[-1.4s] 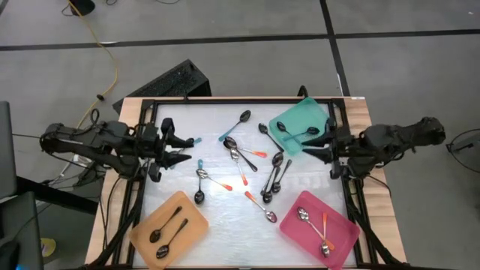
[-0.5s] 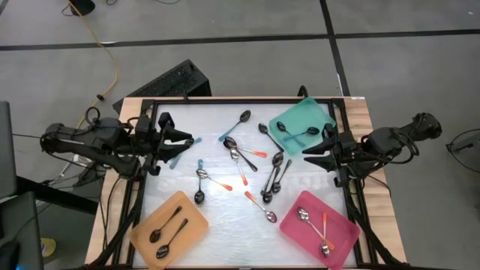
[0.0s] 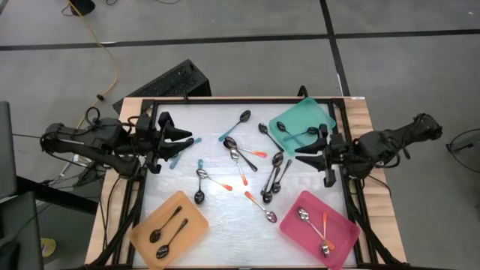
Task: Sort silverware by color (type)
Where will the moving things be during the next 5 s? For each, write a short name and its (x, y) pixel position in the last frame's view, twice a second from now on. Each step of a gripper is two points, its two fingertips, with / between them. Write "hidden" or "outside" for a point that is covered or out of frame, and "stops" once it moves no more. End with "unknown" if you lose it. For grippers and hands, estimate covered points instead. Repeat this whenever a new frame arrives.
robot's left gripper: (191, 134)/(190, 142) (192, 135)/(190, 144) (193, 137)/(192, 145) (187, 133)/(185, 143) (181, 130)/(180, 140) (190, 138)/(189, 146) (202, 141)/(204, 147) (203, 138)/(208, 145) (193, 140)/(199, 147) (181, 140)/(190, 145) (181, 144)/(188, 150)
robot's right gripper: (296, 158)/(295, 151) (293, 160)/(292, 153) (292, 154)/(293, 147) (295, 153)/(296, 146) (310, 145)/(310, 138) (300, 155)/(300, 148) (293, 162)/(293, 156) (292, 157)/(293, 151) (286, 156)/(288, 150) stops

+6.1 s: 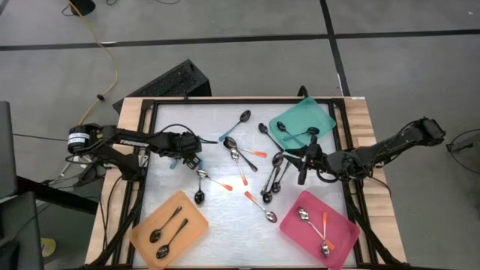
blue-handled spoon: (183, 153) (205, 161) (209, 165) stops
robot's left gripper: (184, 151)/(191, 158) (213, 156)/(217, 162) (208, 145)/(213, 152) (221, 145)/(225, 152) (224, 147)/(228, 154) (224, 148)/(228, 154) (226, 147)/(230, 153) (227, 146)/(231, 152) (230, 143)/(233, 148) (225, 139)/(229, 146) (212, 150)/(217, 158)
robot's right gripper: (283, 155)/(285, 150) (283, 155)/(285, 150) (283, 155)/(285, 150) (282, 156)/(284, 151) (276, 158)/(278, 153) (275, 152)/(279, 148) (272, 170)/(273, 165) (266, 174)/(267, 168) (259, 149)/(260, 143) (258, 142)/(260, 137) (253, 147)/(255, 142)

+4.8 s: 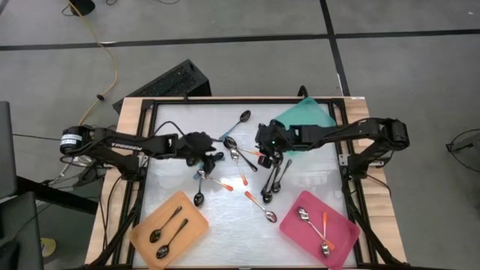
blue-handled spoon: (209, 165) (209, 165) (209, 165) (209, 165) (211, 165) (215, 158) (219, 144) (221, 132) (226, 129) (229, 132) (243, 123)
blue-handled spoon: (204, 159) (205, 160) (205, 161) hidden hidden (209, 169) stops
robot's left gripper: (217, 150)/(221, 157) (209, 152)/(214, 160) (209, 155)/(214, 163) (210, 160)/(215, 167) (213, 163)/(213, 164) (222, 155)/(222, 155) (227, 134)/(227, 134) (226, 126)/(226, 126) (231, 127)/(231, 127) (233, 128)/(233, 128) (235, 130)/(236, 132)
robot's right gripper: (255, 147)/(257, 142) (253, 147)/(255, 142) (253, 147)/(255, 142) (253, 147)/(255, 142) (253, 147)/(255, 142) (252, 150)/(254, 144) (241, 147)/(243, 142) (228, 143)/(230, 135) (225, 143)/(227, 132) (225, 140)/(226, 135) (232, 132)/(232, 132)

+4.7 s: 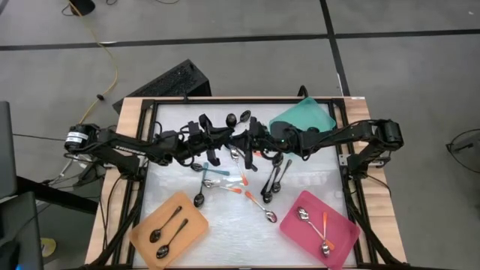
blue-handled spoon: (229, 133) (253, 116) hidden hidden hidden hidden hidden (297, 135) stops
robot's left gripper: (234, 129)/(234, 129) (235, 130)/(237, 135) (236, 134)/(238, 140) (236, 136)/(239, 142) (236, 136)/(239, 142) (233, 137)/(237, 143) (228, 143)/(231, 150) (227, 142)/(229, 149) (204, 133)/(206, 141) (198, 134)/(200, 140) (199, 134)/(200, 140)
robot's right gripper: (225, 139)/(226, 138) (247, 119)/(248, 119) (292, 119)/(292, 119) (303, 128)/(303, 127) (305, 135)/(306, 133) (297, 131)/(299, 126) (271, 140)/(273, 134) (242, 150)/(244, 144) (239, 149)/(242, 143) (240, 146)/(243, 141) (238, 152)/(241, 147)

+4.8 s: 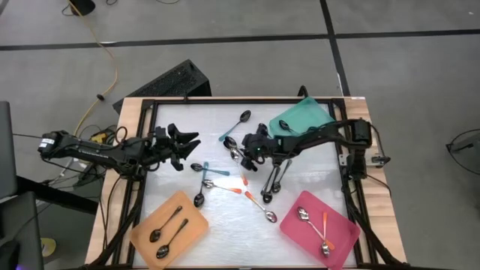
orange-handled silver spoon: (245, 149) (245, 149) (245, 149) (242, 145) (240, 140) (241, 137) (262, 160) (297, 199) (316, 221) stops
robot's right gripper: (239, 150)/(242, 144) (241, 151)/(244, 146) (244, 149)/(244, 149) (240, 146)/(240, 146) (234, 133)/(234, 132) (235, 132)/(236, 132) (245, 153)/(245, 153) (296, 199)/(296, 198) (320, 225)/(320, 225) (320, 226)/(320, 226) (317, 223)/(317, 223)

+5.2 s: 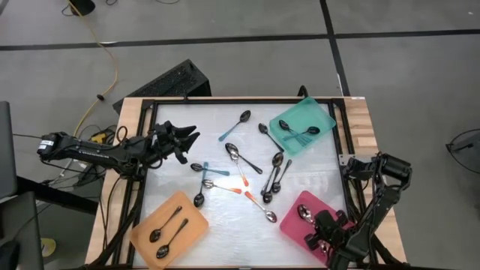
black spoon: (271, 173) (271, 173) (271, 173) (271, 173) (271, 173) (271, 173) (271, 173) (271, 173) (270, 173) (267, 169) (249, 164)
robot's left gripper: (197, 127)/(199, 132) (199, 131)/(201, 136) (204, 148)/(204, 154) (203, 145)/(204, 150) (203, 146)/(204, 151) (202, 143)/(204, 148) stops
robot's right gripper: (313, 222)/(313, 222) (314, 219)/(318, 215) (301, 200)/(306, 192) (286, 158)/(293, 153) (272, 161)/(278, 156) (267, 175)/(267, 167) (272, 176)/(270, 168) (274, 177)/(272, 172) (274, 174)/(273, 174) (270, 173)/(270, 173) (246, 164)/(246, 164)

